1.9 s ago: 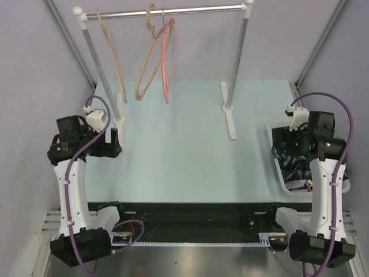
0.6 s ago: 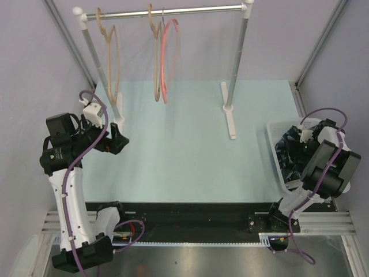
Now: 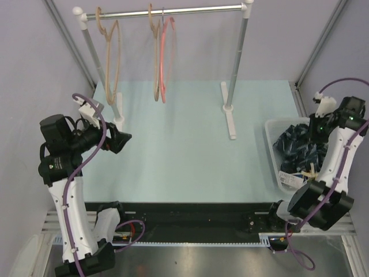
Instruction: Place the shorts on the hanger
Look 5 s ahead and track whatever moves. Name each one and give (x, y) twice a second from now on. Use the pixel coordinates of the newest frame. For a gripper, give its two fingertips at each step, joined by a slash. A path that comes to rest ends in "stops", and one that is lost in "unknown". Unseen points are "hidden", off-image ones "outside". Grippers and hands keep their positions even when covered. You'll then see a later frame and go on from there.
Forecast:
dark patterned shorts: (301, 151) (293, 126) (255, 113) (211, 107) (199, 129) (198, 145) (197, 148) (198, 150) (202, 153) stops
robot's left gripper: (113, 125)/(131, 134) (111, 114)/(131, 128) (114, 113)/(133, 129) (116, 115)/(134, 130) (124, 127)/(140, 142) (159, 155)/(166, 174) (176, 155)/(179, 174) (176, 177)/(176, 177) (202, 136)/(204, 150) (195, 164)/(197, 182) (211, 137)/(211, 137)
robot's right gripper: (306, 139)/(306, 139) (310, 84)/(310, 84) (272, 55)/(272, 55) (208, 52)/(208, 52) (236, 113)/(236, 113) (230, 141)/(230, 141) (227, 145)/(227, 145) (227, 146)/(227, 146) (242, 149)/(242, 149) (243, 151)/(243, 151) (243, 154)/(243, 154)

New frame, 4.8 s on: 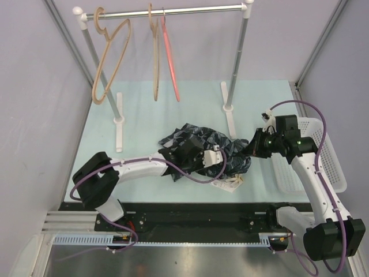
dark patterned shorts: (204, 152) (201, 151) (196, 153) (183, 163) (186, 162) (184, 163) (183, 163) (178, 158) stops
robot's left gripper: (200, 163)/(200, 163) (210, 113)/(210, 113) (158, 155)/(158, 155) (137, 162)/(144, 174) (170, 175)/(169, 192) (190, 173)/(185, 190) (190, 185)/(190, 186) (167, 152)/(167, 152) (160, 156)/(160, 156) (158, 155)/(158, 155) (153, 155)/(155, 159)
robot's right gripper: (243, 153)/(243, 153) (243, 149)/(243, 149) (207, 156)/(209, 154) (208, 163)/(217, 146) (227, 172)/(236, 162) (230, 172)/(239, 164) (230, 165)/(241, 155) (223, 163)/(231, 147) (214, 176)/(218, 158) (203, 180)/(202, 161) (209, 156)/(209, 156)

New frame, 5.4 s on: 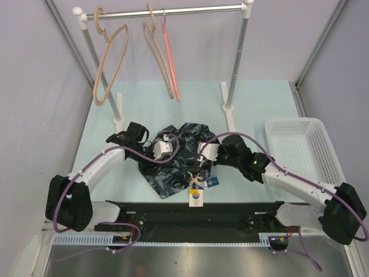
dark patterned shorts: (178, 158) (178, 159) (180, 153) (183, 142) (182, 144) (190, 165) (190, 170) stops
robot's left gripper: (155, 164)/(157, 174) (165, 159)/(169, 171) (166, 162)/(166, 163) (147, 126)/(147, 127) (141, 117)/(142, 118) (156, 141)/(156, 142) (151, 165)/(152, 180) (153, 164)/(157, 182) (145, 141)/(156, 159) (141, 140)/(154, 158) (141, 141)/(154, 160)
robot's right gripper: (219, 151)/(219, 151) (222, 161)/(222, 160) (225, 160)/(225, 160) (230, 115)/(230, 115) (228, 109)/(228, 109) (223, 134)/(223, 134) (222, 162)/(222, 162) (225, 167)/(231, 149) (211, 91)/(226, 79) (168, 71)/(181, 63) (168, 67)/(177, 62)

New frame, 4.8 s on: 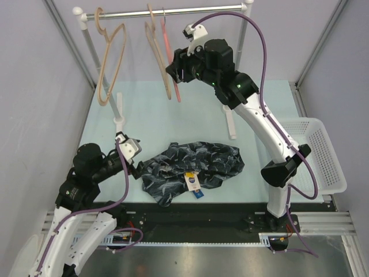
pink hanger: (171, 58) (171, 57) (174, 54) (182, 48) (196, 50) (217, 77) (235, 135) (215, 156) (205, 169) (210, 173) (208, 171)
robot's left gripper: (141, 141)/(154, 159) (141, 142)/(154, 160) (141, 142)/(154, 161) (141, 143)/(154, 161) (144, 141)/(157, 159) (149, 142)/(161, 161) (152, 152)/(162, 173) (162, 161)/(165, 182) (174, 168)/(174, 177) (174, 176)/(174, 177) (172, 174)/(172, 175)
robot's right gripper: (167, 69)/(177, 64) (169, 67)/(178, 63) (175, 65)/(184, 62) (183, 57)/(185, 57) (198, 61)/(199, 60) (225, 87)/(227, 86) (247, 143)/(248, 142) (240, 169)/(240, 167) (232, 169)/(232, 167) (217, 172)/(216, 156) (206, 168)/(205, 161)

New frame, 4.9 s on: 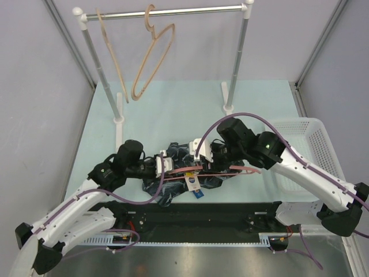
dark patterned shorts: (189, 169) (189, 169) (189, 169) (189, 169) (189, 169) (189, 169) (189, 169) (188, 169) (187, 169) (185, 170) (182, 171)
pink hanger: (208, 171) (208, 166) (209, 163) (209, 165) (204, 164) (199, 163) (199, 165) (196, 165) (193, 163) (192, 161) (195, 161)
robot's left gripper: (173, 175)/(173, 176) (169, 165)/(171, 176) (160, 167)/(164, 179) (156, 169)/(160, 178) (159, 173)/(159, 173) (161, 167)/(161, 167) (155, 162)/(160, 173) (156, 168)/(156, 168) (158, 160)/(158, 160) (159, 158)/(161, 161) (144, 153)/(150, 169)
robot's right gripper: (206, 170)/(205, 159) (215, 161)/(215, 160) (228, 163)/(228, 162) (220, 163)/(220, 162) (214, 162)/(214, 161) (208, 161)/(208, 160) (210, 163)/(210, 162) (211, 165)/(211, 164) (203, 161)/(203, 160) (196, 162)/(196, 161) (194, 160)/(194, 159)

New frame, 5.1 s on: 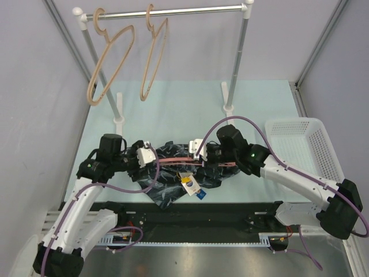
pink hanger: (195, 161) (197, 162) (190, 147) (189, 143) (190, 141) (190, 141) (190, 141) (188, 141) (188, 139) (187, 135) (186, 134)
robot's left gripper: (146, 155)/(151, 172) (160, 163)/(160, 164) (158, 162)/(159, 163) (159, 161)/(161, 163) (160, 161)/(161, 162) (160, 161)/(161, 162) (160, 161)/(161, 162) (160, 161)/(161, 163) (159, 160)/(160, 161) (158, 156)/(159, 157) (156, 153)/(157, 155)
robot's right gripper: (194, 160)/(194, 159) (195, 160)/(195, 156) (217, 168)/(220, 152) (212, 175)/(216, 162) (211, 178)/(214, 162) (215, 168)/(216, 164) (212, 155)/(214, 151) (210, 162)/(212, 153) (210, 152)/(213, 145) (214, 150)/(215, 145) (224, 148)/(224, 148)

